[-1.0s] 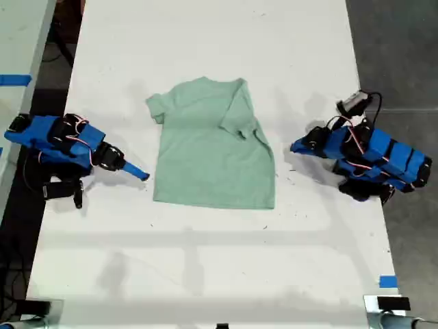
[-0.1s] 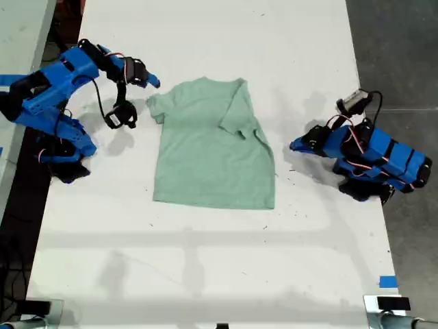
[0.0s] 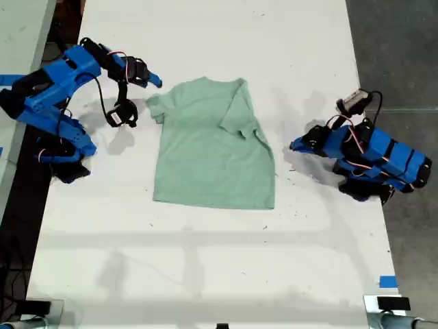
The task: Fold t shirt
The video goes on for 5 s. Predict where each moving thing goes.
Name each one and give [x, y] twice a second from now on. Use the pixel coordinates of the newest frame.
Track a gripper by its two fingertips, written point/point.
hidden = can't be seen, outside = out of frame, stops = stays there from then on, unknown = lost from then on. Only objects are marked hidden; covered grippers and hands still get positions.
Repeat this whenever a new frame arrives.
robot's left gripper: [153, 80]/[161, 80] [151, 92]/[161, 92] [156, 84]/[157, 84] [206, 110]/[217, 111] [159, 54]/[159, 53] [156, 130]/[156, 130] stops

